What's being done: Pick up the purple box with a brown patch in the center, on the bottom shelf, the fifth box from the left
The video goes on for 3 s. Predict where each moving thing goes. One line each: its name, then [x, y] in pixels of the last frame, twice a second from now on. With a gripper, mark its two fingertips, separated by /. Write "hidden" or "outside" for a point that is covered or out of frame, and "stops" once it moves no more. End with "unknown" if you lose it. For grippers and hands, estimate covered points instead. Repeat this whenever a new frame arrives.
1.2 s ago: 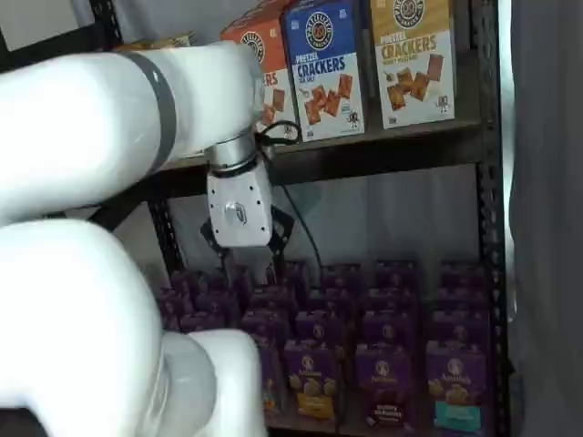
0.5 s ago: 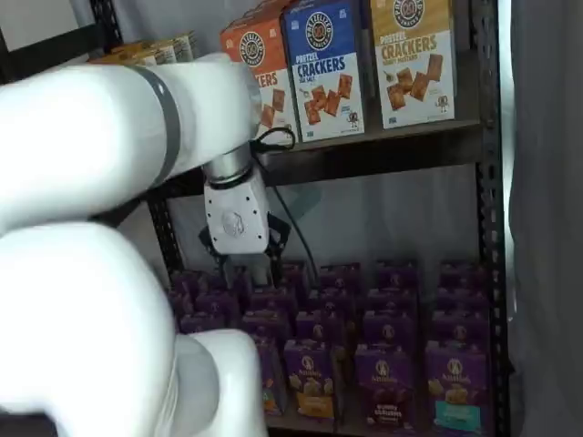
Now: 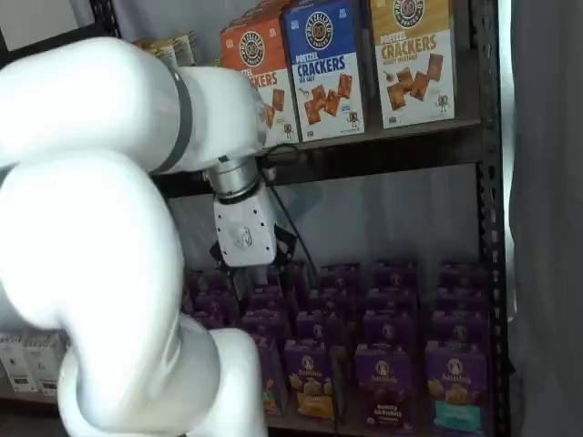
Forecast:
gripper: [244, 292]/[286, 289] [252, 307]/[292, 304] [270, 326]/[309, 324] [288, 335]/[326, 335] [307, 337]/[345, 337] [318, 342]/[355, 342] [329, 350]/[366, 351]

